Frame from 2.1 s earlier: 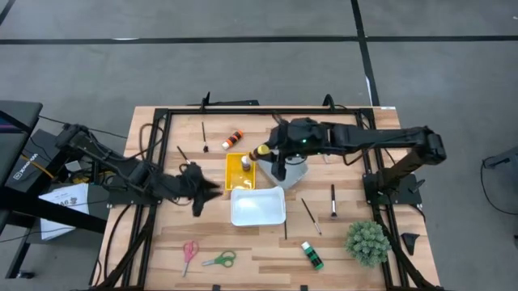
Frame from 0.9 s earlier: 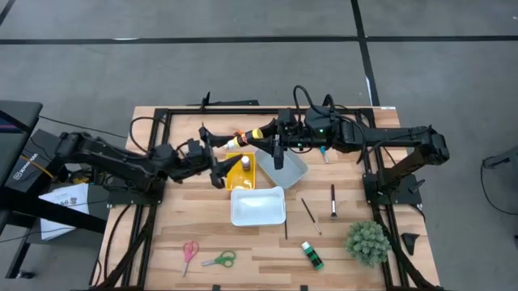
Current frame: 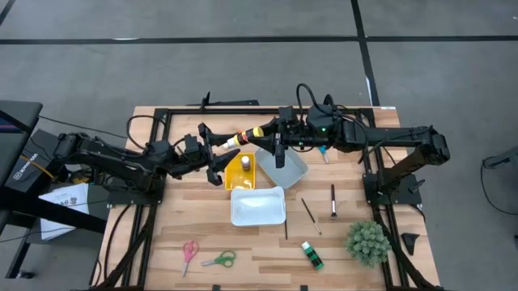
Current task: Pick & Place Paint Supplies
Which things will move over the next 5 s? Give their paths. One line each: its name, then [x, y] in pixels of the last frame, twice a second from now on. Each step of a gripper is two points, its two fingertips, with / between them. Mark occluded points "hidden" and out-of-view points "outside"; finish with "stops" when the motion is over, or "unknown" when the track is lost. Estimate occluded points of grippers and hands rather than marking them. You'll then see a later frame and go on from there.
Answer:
yellow paint bottle: [244, 138] [246, 138] [247, 143] [248, 149] [241, 168] [234, 184] [248, 162] [256, 137] [231, 144] [202, 169] [198, 189]
robot's left gripper: [237, 137]/[240, 150] [237, 139]/[239, 148] [235, 139]/[237, 145] [237, 143]/[239, 150] [233, 166]/[233, 172] [215, 194]/[214, 200] [244, 156]/[244, 162] [255, 125]/[255, 131] [222, 139]/[222, 144] [191, 162]/[192, 167] [193, 185]/[194, 190]
robot's right gripper: [248, 137]/[250, 130] [249, 136]/[251, 130] [249, 136]/[251, 129] [249, 132]/[251, 121] [260, 120]/[263, 109] [281, 112]/[284, 100] [287, 117]/[291, 105] [305, 111]/[308, 98] stops

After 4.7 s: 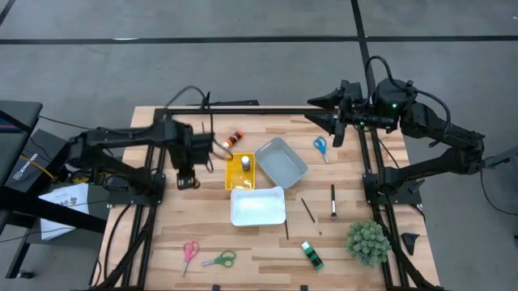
yellow paint bottle: [193, 180] [199, 192] [212, 177] [225, 163] hidden hidden hidden [245, 179] stops
robot's left gripper: [188, 175]/[189, 180] [195, 185]/[195, 191] [204, 177]/[205, 183] [221, 157]/[221, 163] [231, 164]/[230, 170] [237, 171]/[237, 176] [241, 172]/[242, 178] stops

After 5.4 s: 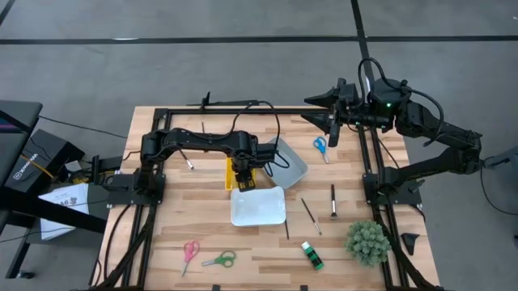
robot's left gripper: [241, 173]/[242, 178] [241, 173]/[242, 178] [241, 174]/[243, 179] [242, 175]/[244, 180] [242, 173]/[245, 181] [241, 166]/[244, 176] [236, 151]/[238, 161] [218, 147]/[219, 157] stops
robot's right gripper: [301, 114]/[304, 101] [301, 114]/[304, 101] [301, 114]/[304, 101] [301, 116]/[304, 102] [301, 115]/[304, 102] [301, 115]/[304, 102] [301, 115]/[304, 101] [302, 106]/[307, 95] [303, 104]/[308, 94] [305, 112]/[311, 104] [316, 130]/[324, 126]

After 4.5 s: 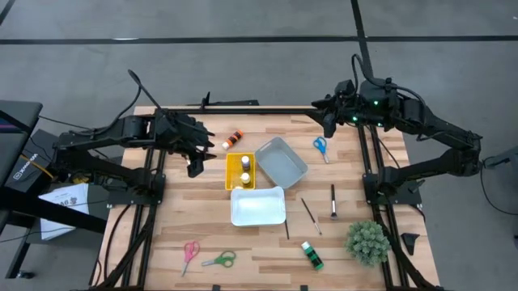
thick black paintbrush: [333, 201] [333, 201] [333, 201] [333, 201] [333, 201] hidden hidden hidden hidden [325, 202] [315, 185]
robot's right gripper: [305, 112]/[311, 104] [316, 130]/[324, 126] [319, 166]/[330, 162] [323, 191]/[334, 187] [328, 207]/[337, 206] [332, 216]/[340, 216] [333, 217]/[340, 217] [332, 215]/[337, 216] [332, 216]/[334, 216] [327, 217]/[328, 217] [319, 213]/[319, 213]

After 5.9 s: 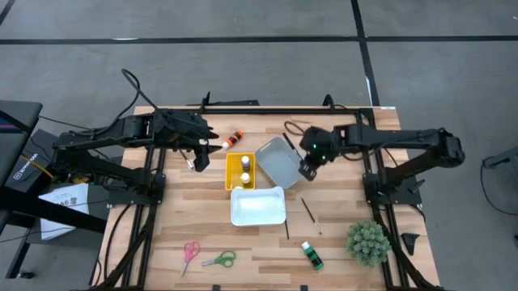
thick black paintbrush: [293, 148] [288, 152] [284, 155] [279, 159] [288, 171] [282, 169] stops
robot's right gripper: [303, 162]/[303, 162] [291, 159]/[291, 159] [294, 164]/[294, 164] [294, 165]/[294, 164] [293, 165]/[294, 163] [294, 164]/[295, 161] [303, 182]/[305, 180] [310, 208]/[313, 206] [318, 227]/[321, 226] [321, 233]/[324, 232] [319, 234]/[322, 233]

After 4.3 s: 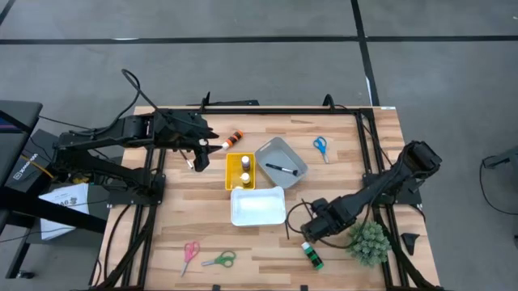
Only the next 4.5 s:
thin black paintbrush: [312, 217] [312, 217] [311, 217] [311, 217] [311, 211] [311, 203] [298, 175] [286, 155] [284, 156] [284, 159]
robot's left gripper: [219, 137]/[222, 147] [219, 136]/[222, 146] [223, 134]/[226, 143] [223, 133]/[226, 143] [223, 134]/[226, 143] [223, 133]/[226, 143] [224, 129]/[228, 138] [225, 128]/[229, 136] [225, 128]/[230, 136] [229, 131]/[234, 138]
robot's right gripper: [321, 232]/[324, 231] [320, 233]/[323, 232] [320, 235]/[323, 234] [320, 234]/[322, 234] [320, 233]/[320, 233] [323, 225]/[323, 225] [313, 189]/[313, 189] [300, 157]/[300, 157] [302, 165]/[302, 165] [301, 166]/[301, 166]

